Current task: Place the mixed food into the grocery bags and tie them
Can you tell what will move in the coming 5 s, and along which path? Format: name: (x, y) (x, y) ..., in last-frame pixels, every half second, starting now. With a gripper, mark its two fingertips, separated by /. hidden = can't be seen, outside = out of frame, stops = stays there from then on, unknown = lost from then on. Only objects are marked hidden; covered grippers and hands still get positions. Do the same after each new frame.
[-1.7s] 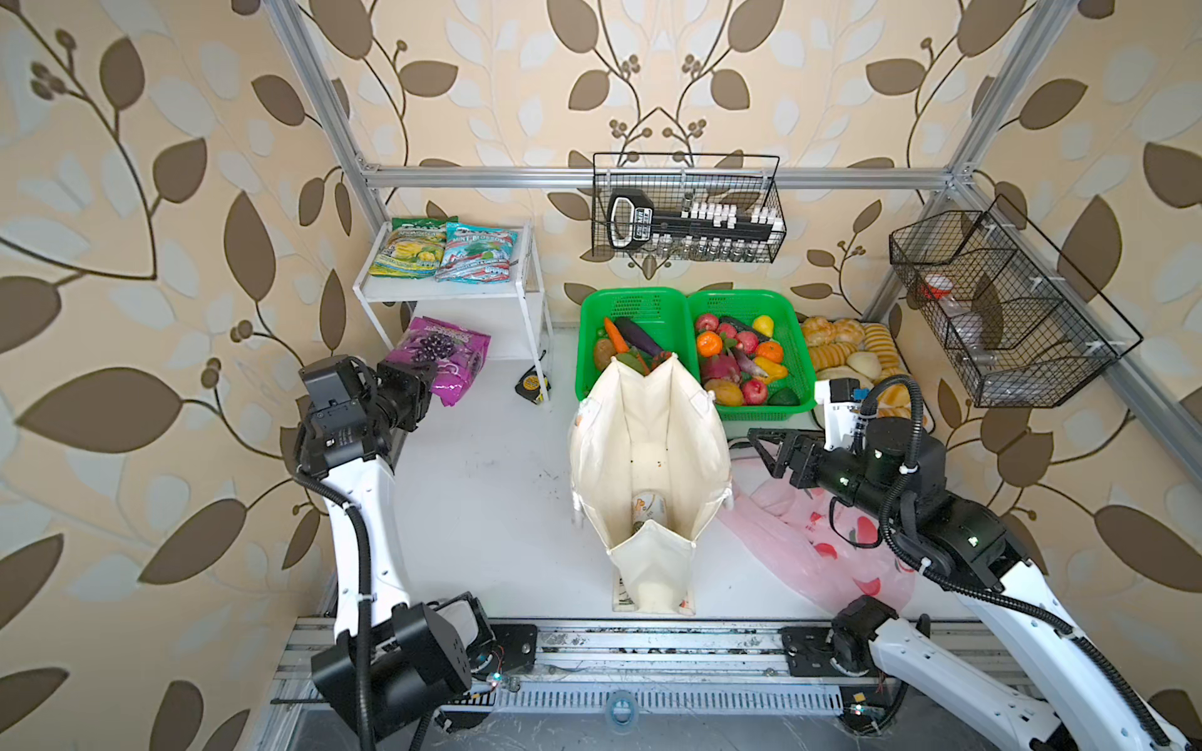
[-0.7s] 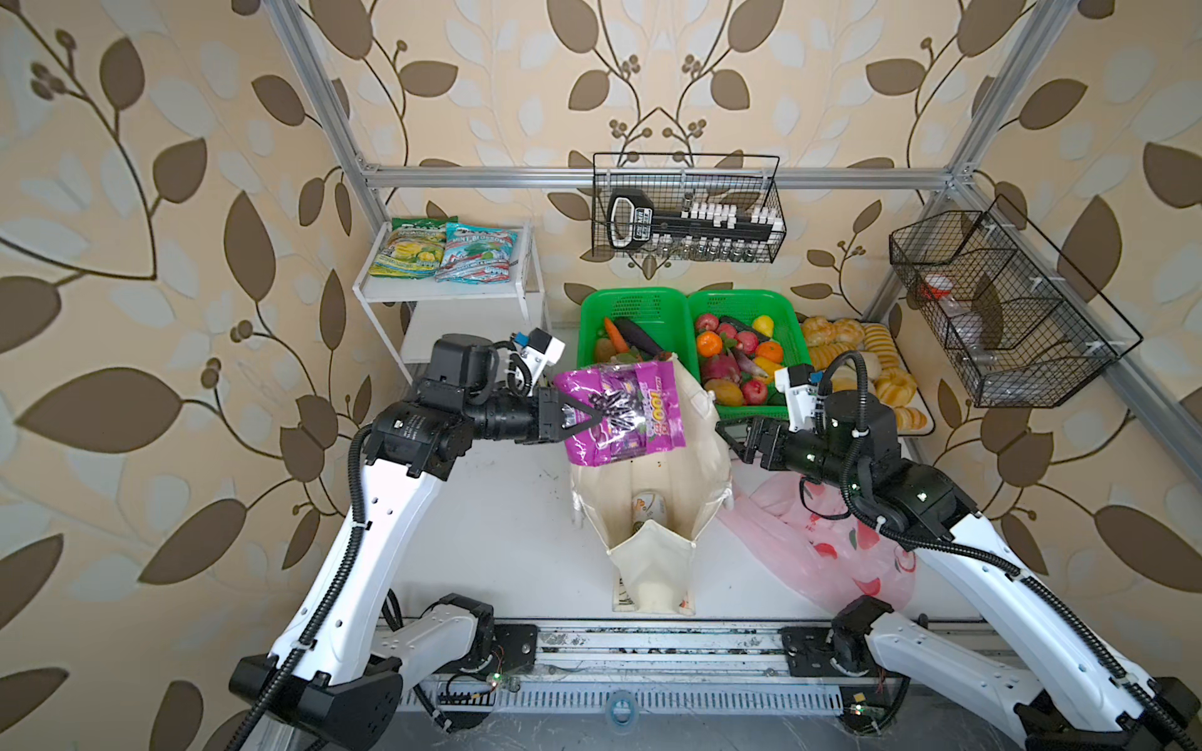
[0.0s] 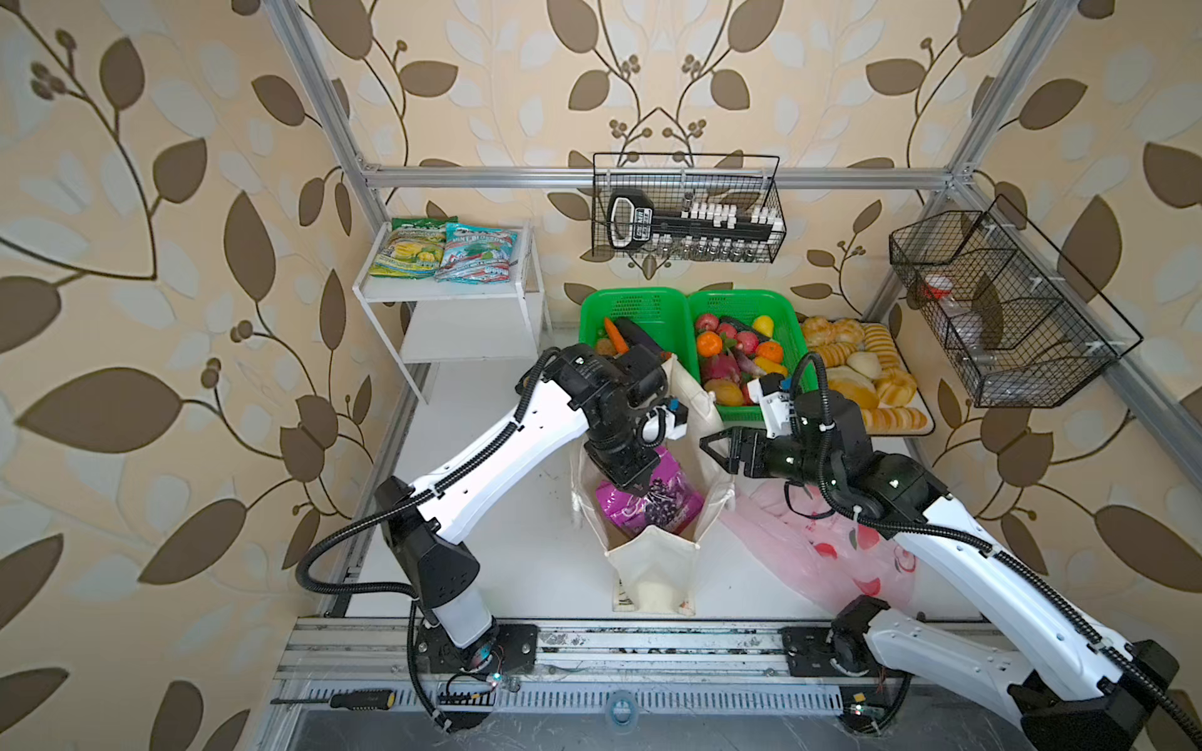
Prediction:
robot's left gripper: (638, 489)/(643, 494) (655, 479)/(660, 487) (640, 465)/(655, 495) (544, 359)/(597, 389) (434, 305)/(466, 275) (424, 285)/(422, 254) (431, 290)/(429, 263) (440, 287)/(439, 267) (448, 283)/(447, 264) (454, 278)/(454, 266) (457, 268)/(457, 267)
robot's right gripper: (702, 443)/(730, 444) (712, 444)/(737, 446) (728, 445)/(731, 445) (718, 442)/(730, 442) (723, 436)/(748, 432) (741, 433)/(766, 429) stops

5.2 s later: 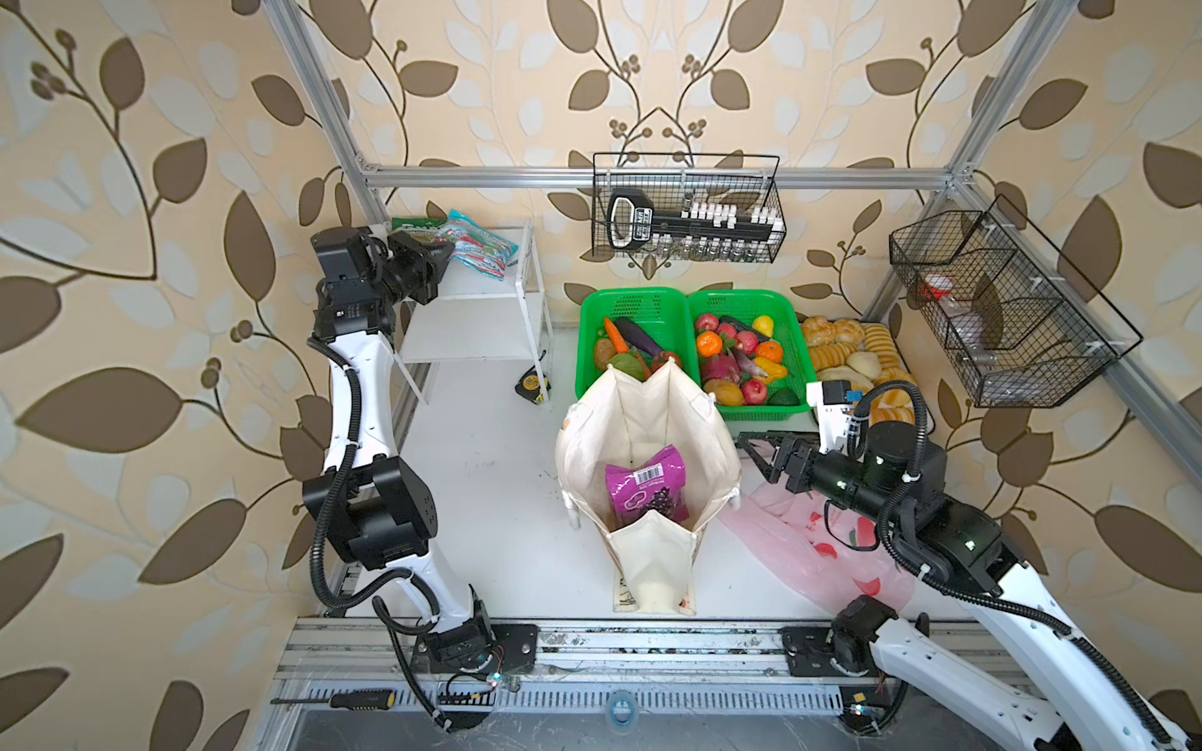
purple snack packet: (646, 488) (646, 488) (646, 489) (643, 490) (620, 491) (588, 493) (559, 498) (565, 498) (571, 494) (576, 487) (577, 478)
teal snack packet: (477, 246) (519, 273) (626, 401) (658, 452) (654, 459) (644, 464) hidden hidden hidden hidden (634, 460)
cream canvas tote bag: (650, 479) (650, 479) (650, 479) (646, 480) (626, 485) (605, 494) (597, 502) (597, 503) (602, 502) (608, 500) (613, 497)
robot's left gripper: (454, 245)/(454, 245) (521, 240)/(521, 239) (633, 405)/(633, 404) (666, 458)/(667, 458) (619, 444)/(648, 446) (500, 449)/(551, 432) (547, 467)/(572, 450) (594, 450)/(602, 444) (627, 449)/(633, 445) (643, 436)/(652, 432) (508, 453)/(557, 433)
robot's right gripper: (741, 436)/(767, 436) (737, 435)/(763, 435) (735, 433)/(761, 434) (734, 435)/(759, 438) (723, 437)/(749, 441) (696, 442)/(723, 441) (669, 450)/(698, 446) (610, 451)/(639, 446) (613, 457)/(640, 452) (661, 450)/(662, 449) (697, 447)/(698, 447)

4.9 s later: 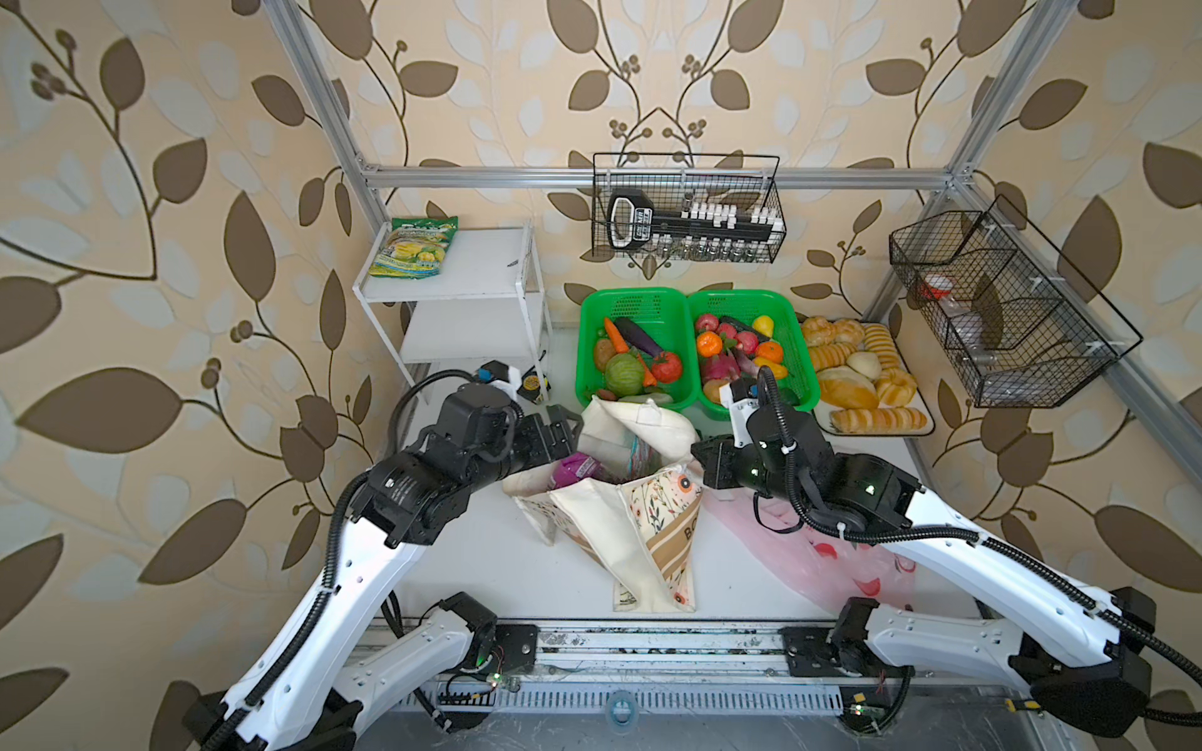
purple snack packet: (577, 479) (580, 477) (594, 473) (618, 467) (619, 469) (615, 467) (615, 467) (615, 473) (596, 476) (506, 454) (436, 445)
teal snack packet: (633, 460) (637, 458) (642, 458) (657, 458) (654, 461) (650, 461) (649, 461) hidden hidden hidden hidden
cream canvas tote bag: (612, 498) (616, 496) (618, 490) (629, 477) (631, 478) (627, 478) (625, 476) (619, 476) (592, 473) (498, 454) (425, 448)
robot's left gripper: (536, 437)/(583, 422) (492, 511)/(532, 482) (537, 476)/(538, 475) (578, 438)/(579, 438) (588, 456)/(590, 456) (558, 441)/(590, 436) (557, 435)/(563, 434) (591, 433)/(592, 433) (538, 439)/(539, 439) (419, 411)/(420, 411) (352, 393)/(353, 393)
robot's right gripper: (694, 447)/(695, 447) (696, 448)/(697, 448) (698, 445)/(699, 445) (703, 447)/(704, 447) (683, 447)/(710, 450) (703, 443)/(704, 443) (707, 449)/(708, 449) (668, 439)/(669, 439) (643, 431)/(644, 431) (541, 420)/(542, 420) (444, 411)/(445, 411)

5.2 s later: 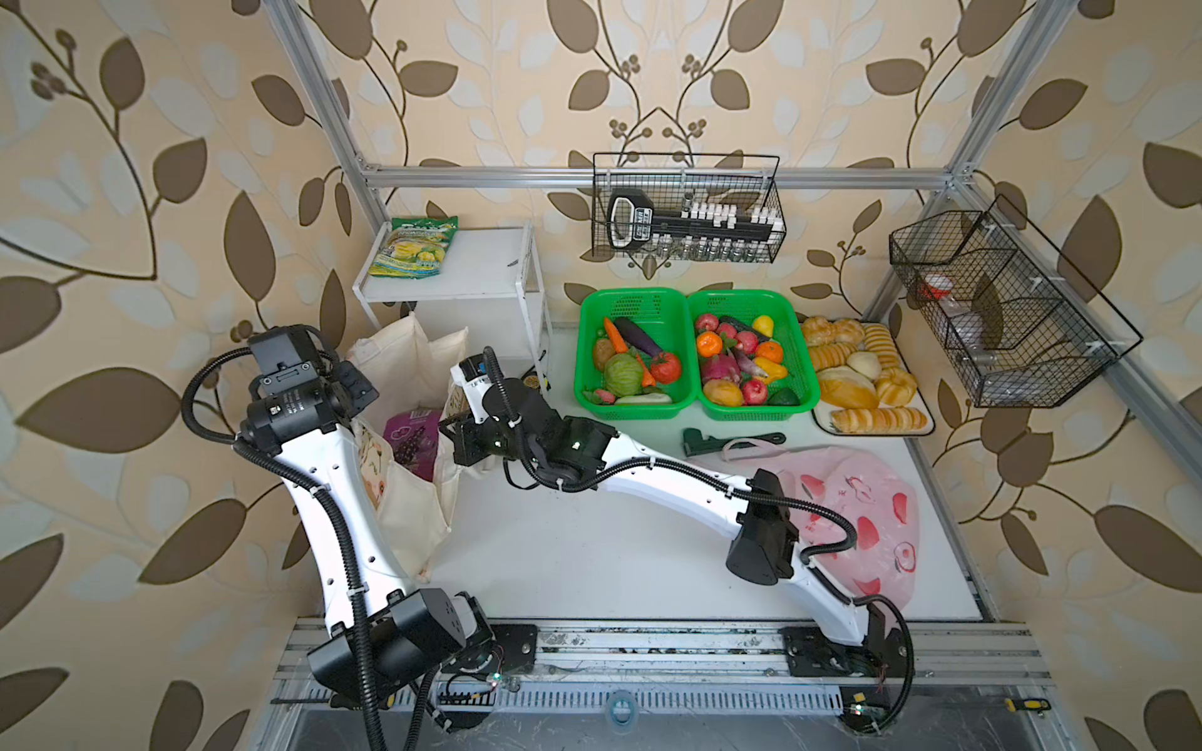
cream canvas tote bag: (402, 449) (385, 462) (379, 467) (372, 467) stops
pink plastic bag: (817, 524) (817, 524) (817, 524) (817, 524) (817, 524) (815, 524) (793, 524) (736, 519) (699, 514) (691, 515) (688, 512)
robot's left gripper: (344, 395)/(345, 395) (317, 416)/(333, 404) (280, 408)/(322, 373) (405, 320)/(437, 294) (623, 425)/(653, 422) (631, 455)/(668, 452) (615, 455)/(654, 453) (566, 433)/(612, 440) (576, 461)/(609, 494) (582, 473)/(604, 522) (591, 462)/(612, 519)
robot's right gripper: (441, 422)/(442, 421) (429, 432)/(433, 430) (452, 386)/(474, 376) (635, 398)/(659, 395) (797, 463)/(823, 480) (780, 496)/(808, 508) (794, 500)/(795, 500) (745, 483)/(746, 483) (713, 488)/(714, 487) (708, 481)/(709, 480) (708, 473)/(709, 472)

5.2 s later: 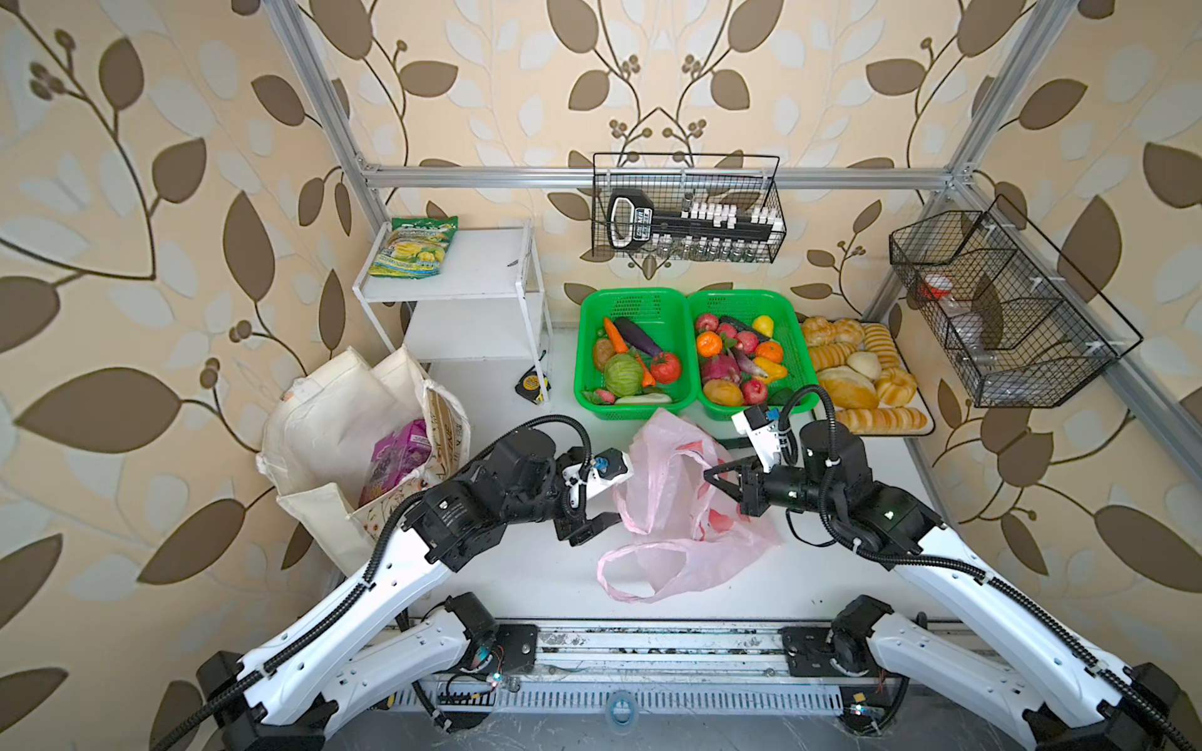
pink plastic bag: (686, 509) (702, 533) (690, 526) (677, 519) (688, 489) (718, 466) stops
robot's left gripper: (611, 471)/(625, 516) (641, 455)/(641, 456) (662, 437)/(663, 437) (662, 424)/(663, 424) (609, 406)/(610, 406) (601, 416)/(635, 402) (648, 451)/(682, 446) (645, 457)/(683, 453) (632, 474)/(656, 471) (649, 470)/(677, 465) (664, 463)/(673, 461)
robot's right gripper: (705, 474)/(706, 474) (710, 489)/(712, 488) (697, 481)/(724, 477) (678, 497)/(717, 497) (713, 478)/(714, 478) (745, 455)/(746, 455) (745, 450)/(746, 450) (740, 449)/(740, 449) stops

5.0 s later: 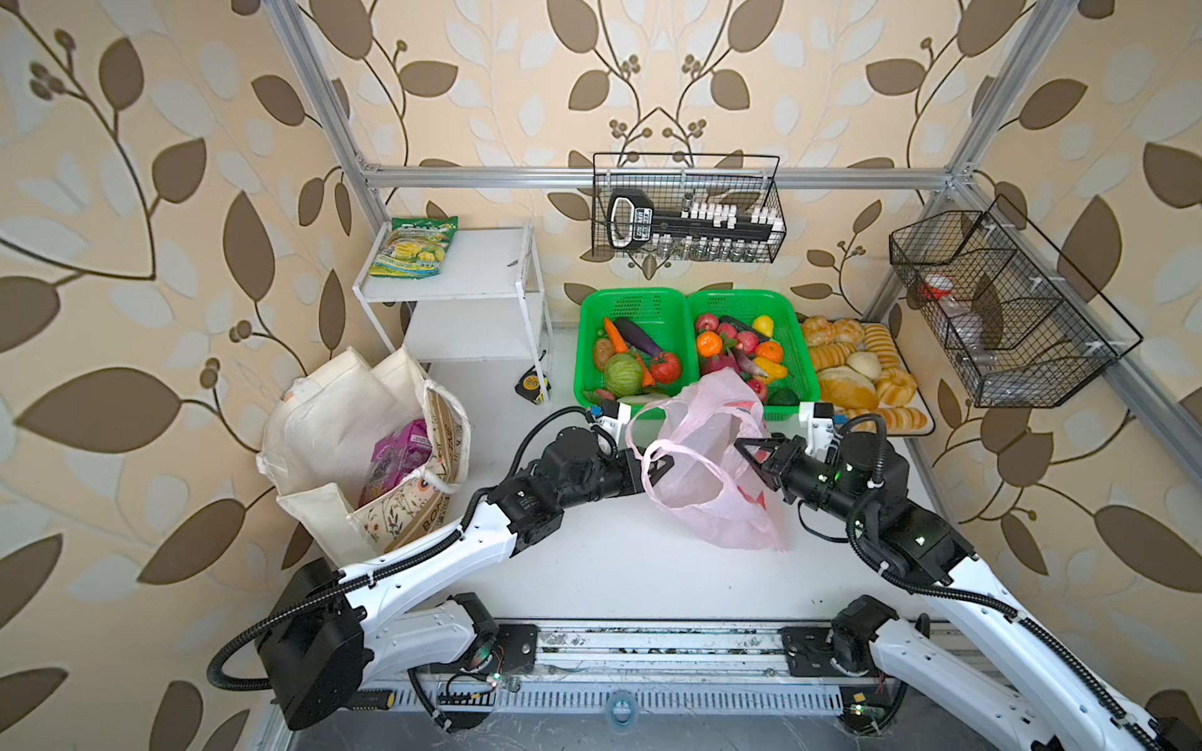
pink plastic bag: (719, 460) (712, 457) (728, 472) (739, 490) (725, 490) (724, 496) (727, 496) (726, 496) (727, 498) (727, 513) (719, 533)
robot's left gripper: (664, 463)/(673, 461) (632, 448)/(633, 448) (634, 450)/(659, 451) (628, 442)/(659, 490) (627, 449)/(645, 505) (664, 471)/(673, 524) (674, 481)/(679, 541) (684, 494)/(686, 515) (677, 443)/(677, 444) (689, 414)/(690, 414) (675, 426)/(675, 426)
robot's right gripper: (738, 442)/(738, 443) (776, 463)/(777, 463) (786, 451)/(787, 452) (767, 458)/(768, 458) (757, 462)/(758, 463) (748, 462)/(749, 462) (749, 458)/(750, 459) (744, 459)/(744, 459) (762, 477)/(763, 477) (748, 501)/(749, 500) (737, 513)/(738, 513)

